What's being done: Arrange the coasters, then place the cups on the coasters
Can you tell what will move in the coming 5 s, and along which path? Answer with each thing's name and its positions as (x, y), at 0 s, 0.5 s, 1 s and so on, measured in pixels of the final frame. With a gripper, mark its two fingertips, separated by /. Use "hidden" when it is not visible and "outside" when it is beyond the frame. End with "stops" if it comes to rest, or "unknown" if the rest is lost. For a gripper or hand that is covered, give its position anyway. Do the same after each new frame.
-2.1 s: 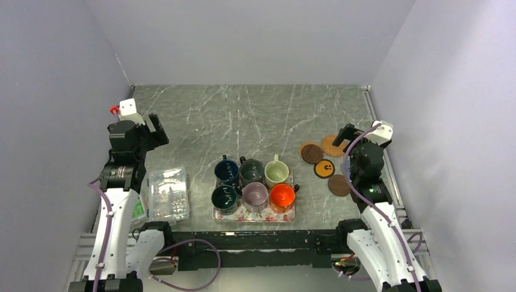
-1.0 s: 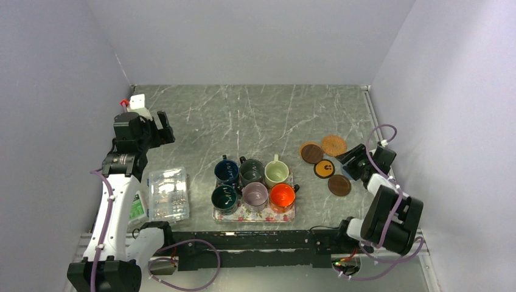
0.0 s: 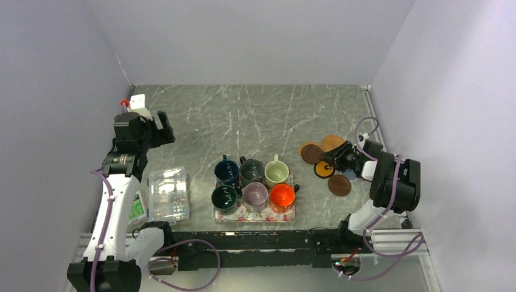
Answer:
dark brown wooden coaster: (312, 153) (310, 153) (306, 152) (300, 145) (284, 132) (266, 125) (249, 117) (242, 116) stops
robot's left gripper: (148, 133)/(172, 129) (148, 133)/(172, 129) (148, 133)/(172, 129) (148, 133)/(172, 129) (149, 133)/(173, 129) (150, 133)/(174, 129) (155, 133)/(179, 130) (157, 133)/(181, 130) (157, 133)/(181, 130) (160, 134)/(183, 132) (161, 135)/(184, 133)
robot's right gripper: (322, 154)/(324, 158) (319, 153)/(321, 156) (316, 154)/(316, 155) (310, 145)/(310, 145) (293, 132)/(294, 132) (276, 122)/(277, 122) (258, 118)/(258, 118) (248, 113)/(256, 117) (267, 113)/(284, 113) (286, 148)/(303, 149) (290, 146)/(307, 148)

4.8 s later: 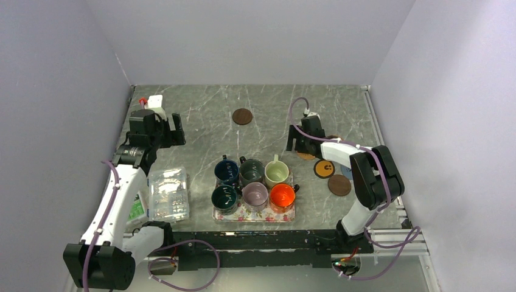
tan woven coaster: (306, 150) (311, 149) (299, 137) (283, 127) (269, 119) (265, 117) (263, 117) stops
robot's right gripper: (288, 146)/(305, 148) (292, 146)/(310, 148) (286, 136)/(302, 139) (267, 124)/(281, 126) (254, 117)/(268, 119) (250, 114)/(264, 116) (249, 114)/(262, 116) (245, 117)/(259, 118) (242, 118)/(259, 118) (258, 99)/(279, 97) (309, 147)/(331, 152)

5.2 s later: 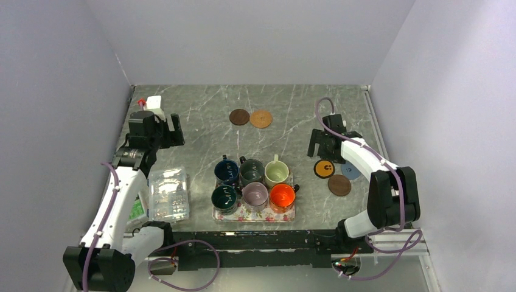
orange smiley coaster with black rim: (324, 169) (324, 169) (324, 169) (313, 165) (305, 165) (305, 164) (304, 163) (303, 157) (297, 147) (285, 139) (272, 134)
robot's right gripper: (312, 155)/(334, 160) (317, 164)/(338, 172) (316, 165)/(336, 172) (303, 161)/(321, 165) (298, 166)/(320, 168) (297, 172)/(319, 173) (297, 168)/(318, 168) (294, 161)/(314, 161) (289, 151)/(308, 150) (277, 143)/(295, 141) (264, 142)/(282, 138)

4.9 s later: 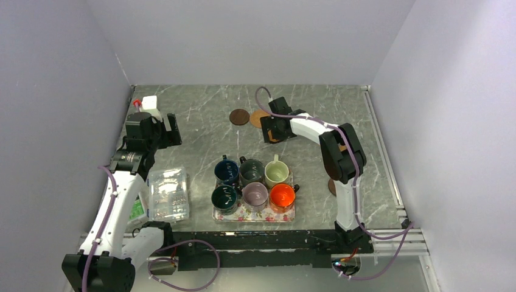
orange smiley coaster with black rim: (274, 135) (268, 133) (264, 130) (263, 129) (263, 129) (263, 129) (263, 129) (260, 129) (256, 128) stops
robot's right gripper: (266, 142)/(284, 138) (256, 144)/(273, 140) (249, 143)/(266, 138) (244, 143)/(261, 138) (253, 144)/(272, 141) (262, 138)/(281, 136) (257, 134)/(274, 131) (253, 134)/(270, 131) (248, 132)/(266, 129) (247, 131)/(264, 129) (255, 138)/(274, 135)

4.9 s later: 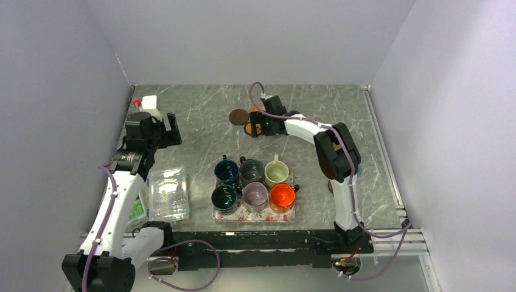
tan woven coaster: (334, 145) hidden hidden (333, 145) (318, 139) (297, 137) (290, 142) (289, 147) stops
robot's right gripper: (252, 135)/(271, 133) (275, 138)/(295, 137) (314, 138)/(333, 141) (316, 141)/(333, 145) (300, 136)/(316, 138) (277, 134)/(293, 135) (272, 144)/(288, 144) (272, 150)/(290, 149) (293, 133)/(316, 133) (330, 158)/(352, 169) (319, 171)/(339, 183)

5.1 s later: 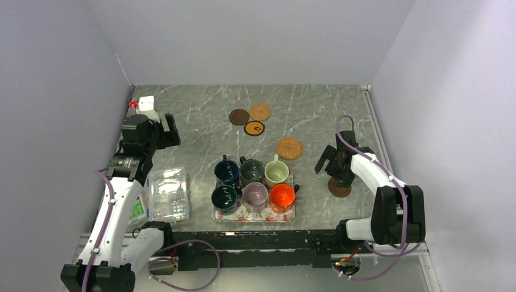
dark brown wooden coaster: (339, 186) (333, 182) (322, 176) (313, 166) (312, 158) stops
blue round coaster: hidden (351, 169) (351, 169) (351, 169) (351, 169) (351, 169) (351, 169) (351, 169) (351, 169) (349, 167) (339, 158)
robot's right gripper: (318, 172)/(337, 184) (313, 171)/(328, 180) (303, 163)/(315, 170) (301, 149)/(312, 156) (301, 143)/(312, 149) (298, 139)/(312, 147) (325, 139)/(345, 149) (344, 164)/(363, 177) (343, 166)/(362, 178) (340, 163)/(359, 174) (330, 155)/(348, 163)

